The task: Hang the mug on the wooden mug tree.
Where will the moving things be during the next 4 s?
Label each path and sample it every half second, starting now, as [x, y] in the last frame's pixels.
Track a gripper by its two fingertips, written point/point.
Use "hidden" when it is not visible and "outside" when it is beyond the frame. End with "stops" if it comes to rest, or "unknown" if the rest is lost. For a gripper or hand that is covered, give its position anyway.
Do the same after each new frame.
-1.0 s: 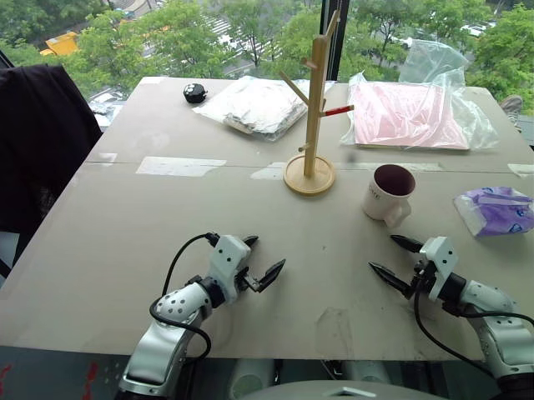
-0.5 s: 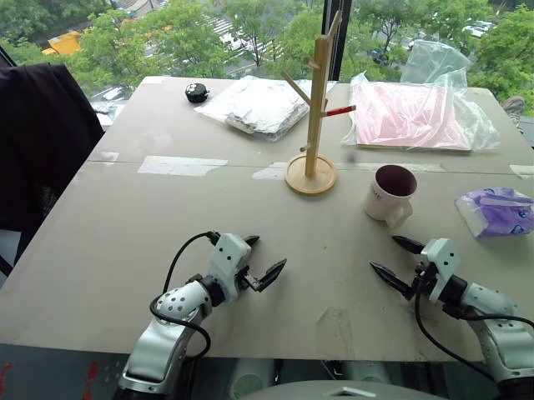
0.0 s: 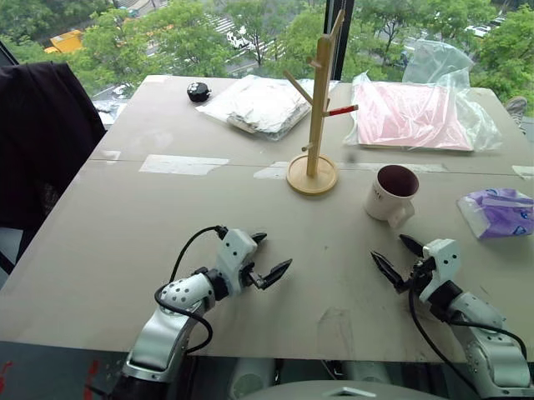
pale pink mug: [389, 194] [389, 194] [389, 194] [377, 184] [361, 174] [353, 150] [345, 133] [335, 137] [326, 141]
left gripper: [267, 233]/[292, 259] [300, 225]/[319, 262] [303, 223]/[321, 263] [292, 205]/[317, 240] [279, 183]/[311, 211] [271, 158]/[312, 182] [272, 148]/[316, 172] [276, 150]/[320, 173] [264, 208]/[296, 227]
right gripper: [399, 235]/[371, 252] [413, 225]/[378, 229] [415, 216]/[387, 218] [400, 188]/[387, 190] [386, 154]/[382, 157] [371, 119]/[370, 126] [357, 99]/[356, 107] [345, 83]/[340, 112] [385, 157]/[370, 185]

